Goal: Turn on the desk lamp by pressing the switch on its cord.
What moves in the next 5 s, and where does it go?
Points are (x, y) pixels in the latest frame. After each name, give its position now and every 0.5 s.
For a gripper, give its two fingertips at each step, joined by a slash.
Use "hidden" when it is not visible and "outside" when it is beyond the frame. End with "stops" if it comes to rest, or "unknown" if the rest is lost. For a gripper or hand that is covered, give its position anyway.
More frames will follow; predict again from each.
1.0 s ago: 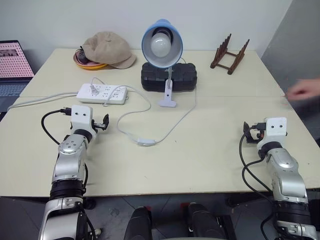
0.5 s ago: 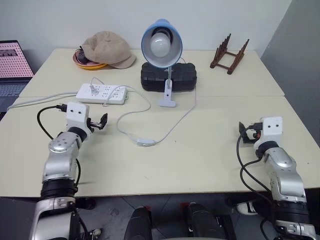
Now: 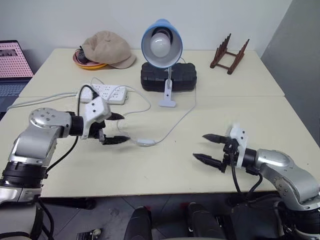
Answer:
white inline cord switch: (146, 143) (146, 143) (146, 143) (146, 143) (146, 143) (146, 143) (158, 132) (180, 126) (188, 124) (186, 125) (185, 122)
left gripper: (130, 139)/(125, 118) (139, 154)/(143, 132) (141, 149)/(144, 139) (144, 146)/(145, 139) (143, 146)/(146, 137) (141, 147)/(142, 140) (154, 137)/(154, 131) (177, 134)/(176, 131) (186, 132)/(184, 131) (185, 134)/(183, 131) (183, 131)/(182, 130)
right gripper: (193, 154)/(202, 136) (182, 166)/(192, 147) (185, 169)/(195, 151) (185, 167)/(196, 149) (186, 164)/(197, 146) (186, 165)/(195, 147) (184, 155)/(195, 143) (187, 131)/(192, 133) (186, 123)/(189, 128) (186, 124)/(188, 127) (185, 127)/(186, 129)

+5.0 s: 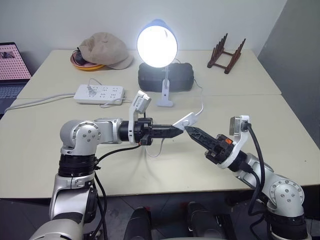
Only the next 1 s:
white inline cord switch: (185, 122) (174, 124) (174, 136)
left gripper: (183, 131)/(182, 130) (172, 132)/(170, 127) (171, 140)/(170, 134)
right gripper: (185, 127)/(186, 129) (202, 153)/(210, 146) (199, 155)/(214, 138)

